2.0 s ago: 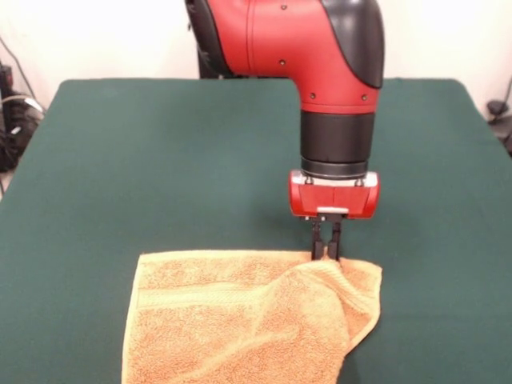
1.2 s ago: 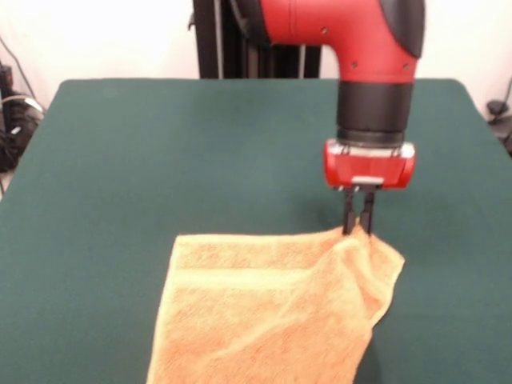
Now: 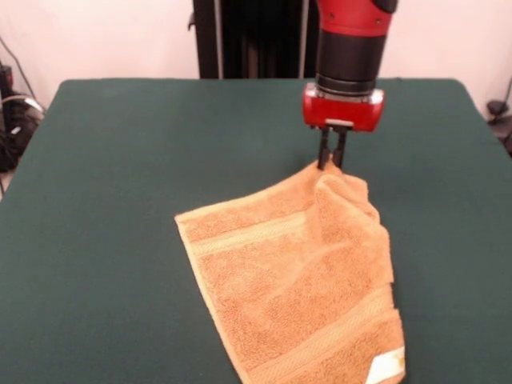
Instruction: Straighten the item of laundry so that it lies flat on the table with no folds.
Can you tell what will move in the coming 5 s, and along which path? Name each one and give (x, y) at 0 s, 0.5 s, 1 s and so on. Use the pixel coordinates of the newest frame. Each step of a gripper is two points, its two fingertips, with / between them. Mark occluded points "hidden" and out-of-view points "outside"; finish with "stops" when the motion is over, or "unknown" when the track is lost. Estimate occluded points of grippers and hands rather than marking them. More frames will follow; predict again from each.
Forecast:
orange towel: (300, 275) (300, 258) (310, 239) (320, 222) (330, 205) (333, 202) (334, 206) stops
gripper: (333, 170)/(333, 170) (338, 157)/(338, 157) (363, 141)/(363, 141) (375, 126)/(375, 126) (397, 112)/(397, 112) (394, 113)/(387, 110) (385, 119)/(360, 109) (365, 122)/(340, 112) (325, 151)/(297, 140) (267, 200)/(238, 187) (253, 236)/(222, 223)

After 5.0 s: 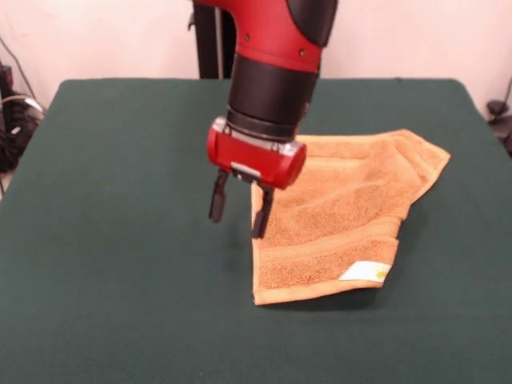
orange towel: (334, 206) (334, 207) (334, 209) (332, 220) (328, 232) stops
gripper: (248, 230)/(218, 217) (286, 261)/(254, 250) (319, 279)/(286, 270) (316, 301)/(282, 292) (297, 321)/(280, 317) (284, 323)/(284, 323) (279, 309)/(279, 309) (242, 256)/(242, 256) (111, 197)/(111, 197) (124, 199)/(100, 190) (197, 211)/(165, 202)

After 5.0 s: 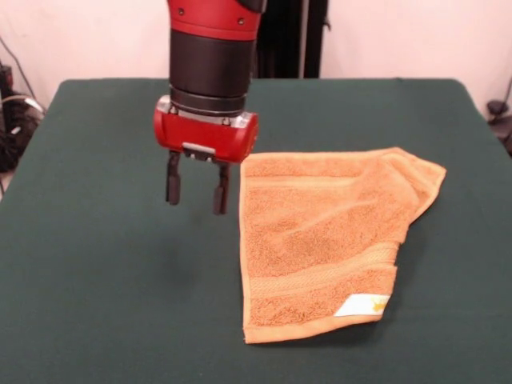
orange towel: (327, 234) (327, 234) (327, 234) (327, 234) (327, 234) (327, 234) (325, 236) (323, 237) (319, 238) (317, 238) (301, 228)
gripper: (214, 211)/(181, 203) (209, 213)/(177, 205) (204, 234)/(175, 226) (245, 236)/(215, 229) (323, 228)/(289, 223) (273, 257)/(241, 250) (258, 271)/(228, 264) (259, 271)/(228, 264) (241, 269)/(241, 269) (241, 267)/(241, 267) (226, 224)/(226, 224)

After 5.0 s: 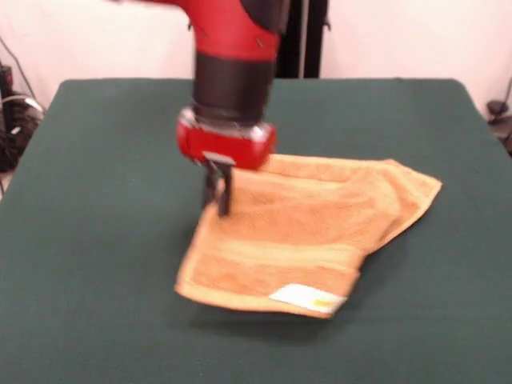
orange towel: (301, 228) (156, 210) (122, 222) (127, 236) stops
gripper: (226, 224)/(226, 224) (86, 152)/(86, 152) (32, 180)/(29, 178) (71, 201)/(46, 190) (94, 206)/(66, 196) (192, 215)/(158, 208) (297, 227)/(261, 223) (298, 253)/(266, 248) (289, 260)/(258, 255) (289, 260)/(258, 255) (285, 245)/(254, 239)

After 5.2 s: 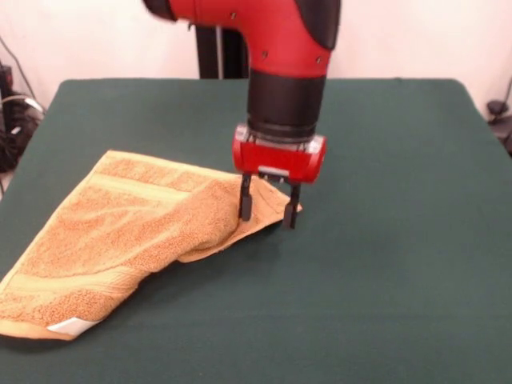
gripper: (284, 232)/(252, 226) (270, 203)/(235, 194) (244, 200)/(210, 190) (215, 203)/(185, 192) (230, 202)/(201, 192) (285, 204)/(255, 195) (294, 208)/(264, 199) (261, 224)/(234, 214) (246, 232)/(221, 223) (250, 233)/(224, 223) (237, 228)/(237, 228)

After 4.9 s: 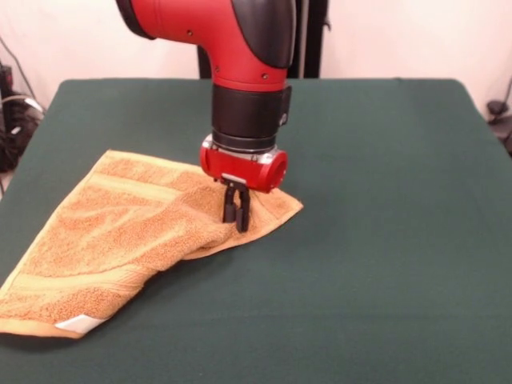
orange towel: (130, 235) (130, 235) (147, 240) (251, 248) (334, 243) (339, 246) stops
gripper: (237, 228)/(237, 228) (237, 229)/(237, 229) (269, 224)/(269, 224) (372, 186)/(372, 186) (507, 128)/(507, 128) (469, 68)/(469, 68) (244, 103)/(244, 103) (145, 165)/(120, 151) (166, 187)/(140, 174) (195, 192)/(168, 181) (215, 188)/(187, 177)

